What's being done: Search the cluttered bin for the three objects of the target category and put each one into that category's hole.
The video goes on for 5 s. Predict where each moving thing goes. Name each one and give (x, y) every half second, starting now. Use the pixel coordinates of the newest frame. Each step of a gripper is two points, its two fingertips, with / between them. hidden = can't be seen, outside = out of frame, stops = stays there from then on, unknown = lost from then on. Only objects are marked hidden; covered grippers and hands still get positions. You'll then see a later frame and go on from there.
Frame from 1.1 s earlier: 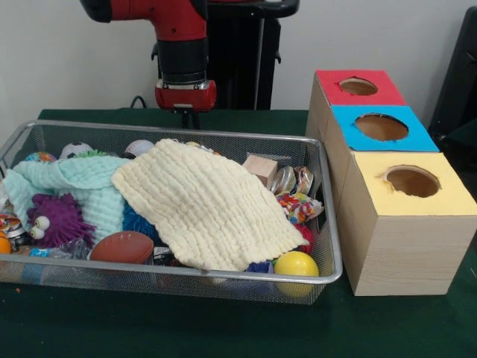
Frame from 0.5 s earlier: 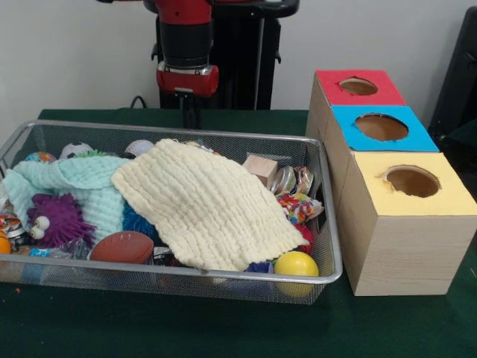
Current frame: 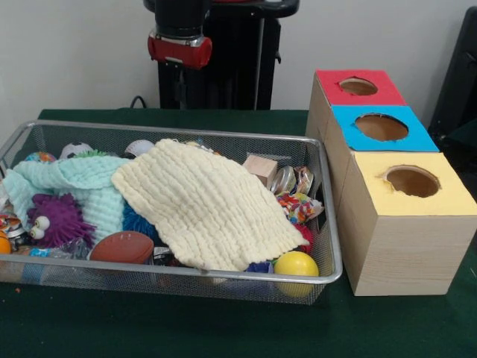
gripper: (179, 100)/(179, 100) (194, 103)/(194, 103) (229, 113)/(208, 112) (227, 113)/(207, 110) (214, 112)/(195, 105) (188, 114)/(169, 105) (175, 119)/(156, 111) (177, 120)/(158, 115) (197, 127)/(177, 125) (200, 129)/(180, 127) (203, 141)/(183, 138)

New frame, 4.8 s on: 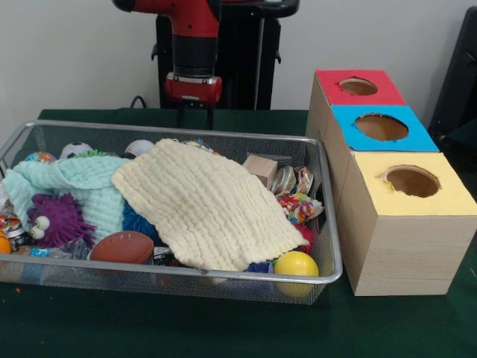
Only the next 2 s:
gripper: (201, 136)/(182, 134) (198, 143)/(178, 140) stops

